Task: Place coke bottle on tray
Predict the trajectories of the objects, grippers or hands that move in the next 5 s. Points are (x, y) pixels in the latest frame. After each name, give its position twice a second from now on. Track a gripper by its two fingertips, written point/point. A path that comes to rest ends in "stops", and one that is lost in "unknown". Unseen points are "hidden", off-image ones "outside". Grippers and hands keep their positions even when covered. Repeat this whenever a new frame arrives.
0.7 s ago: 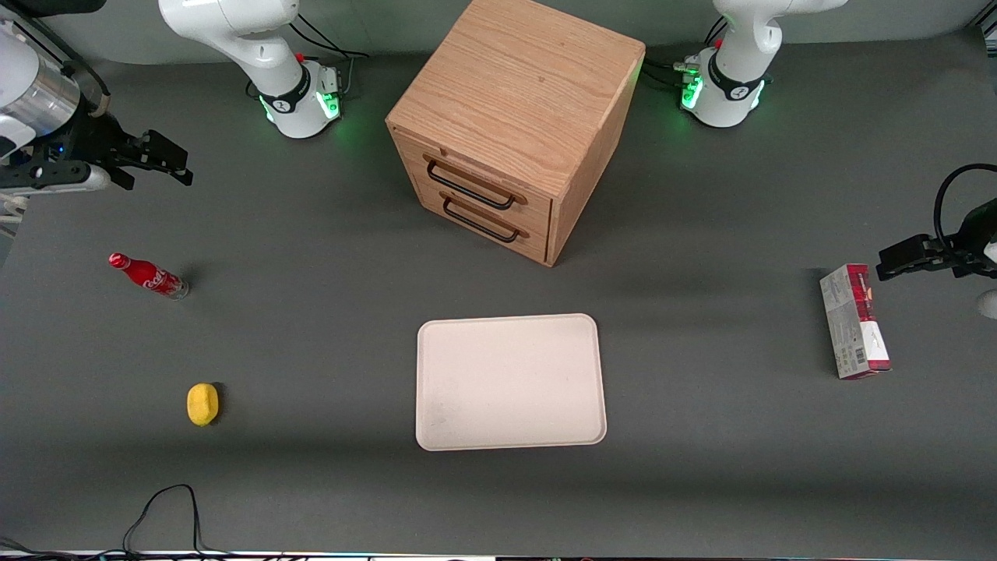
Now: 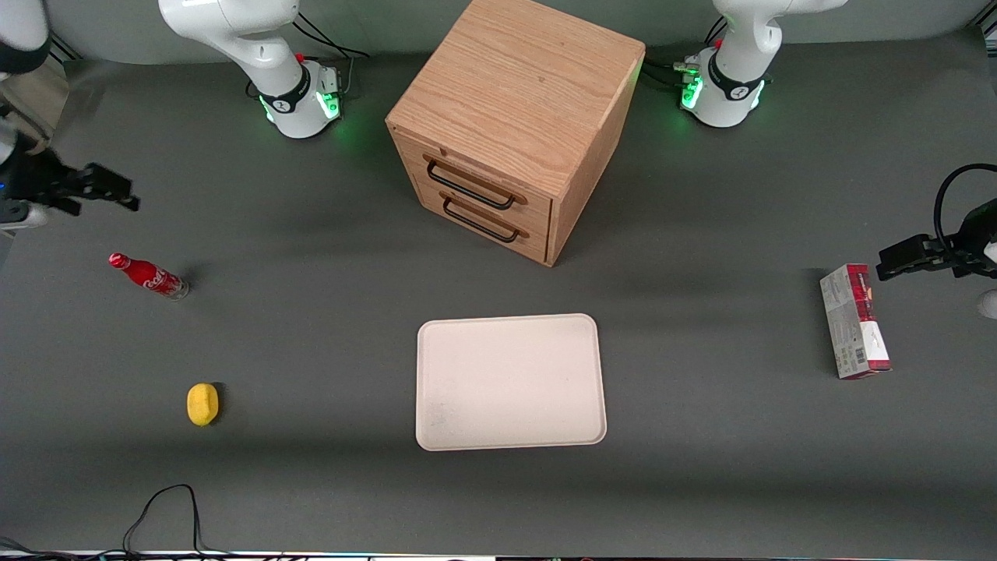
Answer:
red coke bottle: (153, 277) (153, 277) (153, 277) (153, 277) (153, 277) (158, 280) (152, 289) (190, 279) (291, 301) (359, 341) (419, 382)
left gripper: (137, 207)/(131, 189) (121, 236)/(116, 219) (122, 252)/(125, 237) (126, 266)/(139, 254) (126, 271)/(134, 262) (130, 274)/(138, 265) (122, 285)/(128, 274) (155, 273)/(162, 261) (275, 294)/(283, 281) (351, 336)/(356, 323) (417, 381)/(418, 368)

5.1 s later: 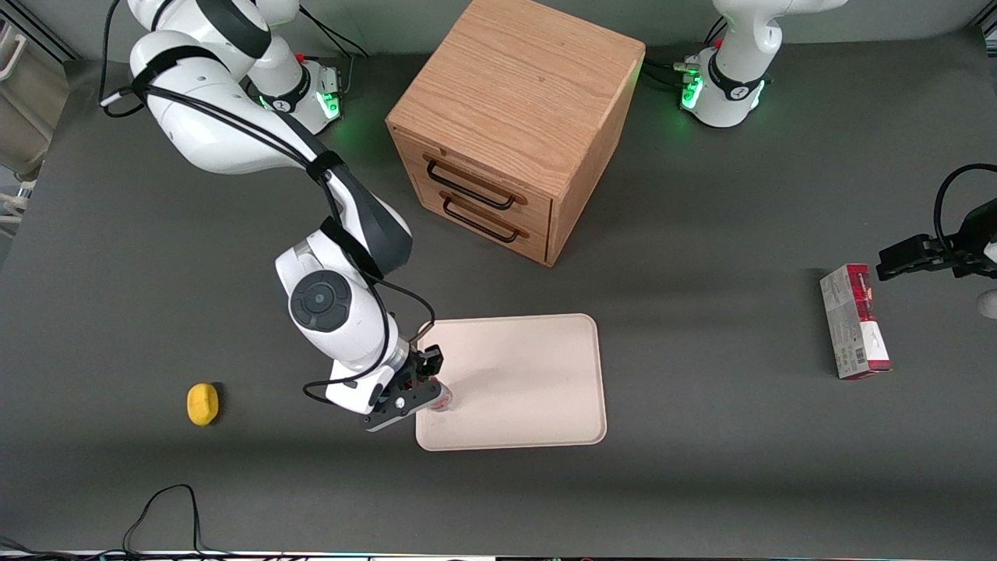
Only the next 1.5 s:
left gripper: (436, 394)/(436, 380) (435, 393)/(437, 373) (400, 362)/(408, 340) (298, 298)/(302, 277)

